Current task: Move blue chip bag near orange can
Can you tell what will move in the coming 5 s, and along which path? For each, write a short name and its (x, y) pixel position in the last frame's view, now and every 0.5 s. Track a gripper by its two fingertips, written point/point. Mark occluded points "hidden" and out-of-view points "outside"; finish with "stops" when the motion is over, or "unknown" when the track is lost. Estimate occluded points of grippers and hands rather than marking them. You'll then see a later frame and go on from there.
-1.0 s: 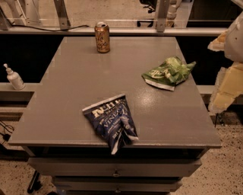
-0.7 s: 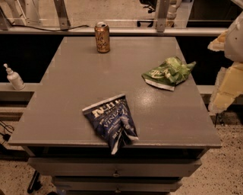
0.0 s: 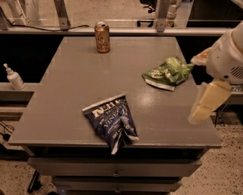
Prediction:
blue chip bag: (112, 122) (112, 122) (112, 122) (110, 122) (104, 124) (105, 122) (107, 112) (110, 97) (112, 83) (118, 72) (124, 61)
robot gripper: (192, 121)/(192, 61) (164, 135)/(167, 74) (136, 149)/(142, 87) (118, 160)/(126, 100) (107, 160)/(115, 114) (114, 137)/(118, 113) (116, 119)/(120, 104) (116, 103)/(120, 90) (117, 88)/(120, 76) (122, 76)/(125, 66) (128, 64)/(131, 55)

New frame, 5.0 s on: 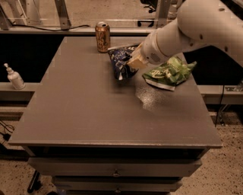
blue chip bag: (124, 61) (130, 54) (133, 50) (130, 46) (127, 43) (122, 44) (118, 45) (119, 47) stops
robot gripper: (128, 64)/(131, 55) (133, 55)/(135, 48) (134, 50)/(136, 43) (131, 46)/(132, 39) (127, 42)/(129, 36) (122, 43)/(125, 36) (119, 43)/(121, 36) (115, 52)/(122, 33) (114, 58)/(123, 27) (123, 58)/(133, 24) (135, 58)/(147, 20)

